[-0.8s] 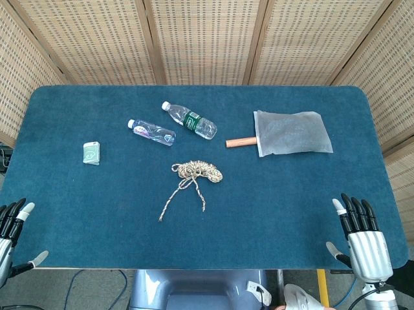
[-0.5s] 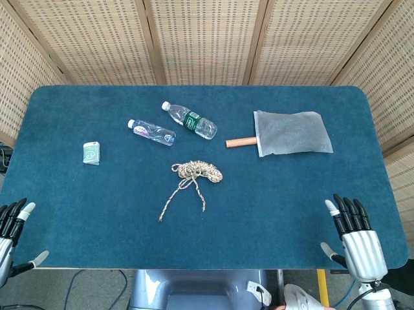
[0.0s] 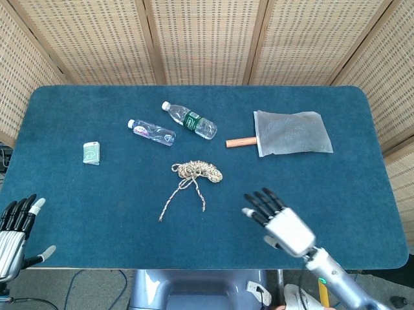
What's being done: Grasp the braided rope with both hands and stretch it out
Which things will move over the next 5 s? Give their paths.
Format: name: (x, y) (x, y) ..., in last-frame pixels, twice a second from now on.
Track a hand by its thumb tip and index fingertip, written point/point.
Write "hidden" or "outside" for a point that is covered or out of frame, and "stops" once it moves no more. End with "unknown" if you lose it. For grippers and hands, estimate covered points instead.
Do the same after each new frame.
left robot hand: (54, 247)/(43, 200) (58, 241)/(49, 193) (58, 240)/(49, 193) (58, 240)/(49, 192) (58, 240)/(49, 192) (59, 240)/(49, 192) (59, 240)/(50, 192) (69, 231)/(67, 186) (107, 219)/(125, 188) (143, 210)/(152, 198) (161, 211)/(169, 207)
right robot hand: (265, 238)/(244, 211) (193, 218)/(185, 215) (196, 209)/(189, 203) (201, 208)/(194, 202) (202, 208)/(196, 203) (202, 208)/(197, 203) (201, 207)/(197, 203) (203, 203)/(199, 200) (208, 198)/(204, 194) (217, 191)/(213, 187) (221, 188)/(216, 185)

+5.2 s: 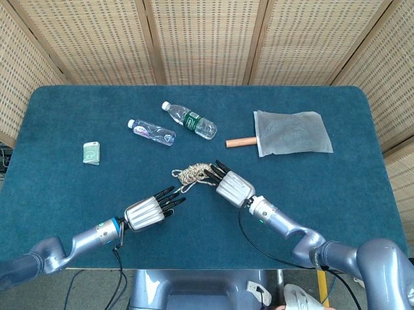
beige braided rope bundle: (196, 177) (196, 177) (196, 177) (196, 177) (196, 177) (196, 177) (195, 174) (192, 171) (190, 172) stops
left robot hand: (164, 214)/(173, 211) (163, 218)/(171, 212) (165, 218)/(175, 212) (165, 219)/(174, 214) (166, 220)/(173, 215) (167, 220)/(173, 216) (144, 195)/(149, 189) (111, 174)/(116, 168) (95, 168)/(101, 162) (90, 179)/(101, 147) (50, 207)/(43, 162)
right robot hand: (221, 188)/(216, 185) (221, 188)/(216, 184) (221, 188)/(216, 184) (221, 188)/(216, 185) (220, 189)/(215, 185) (220, 189)/(216, 185) (228, 182)/(224, 178) (250, 175)/(246, 170) (269, 173)/(265, 169) (280, 183)/(265, 160) (309, 204)/(303, 166)

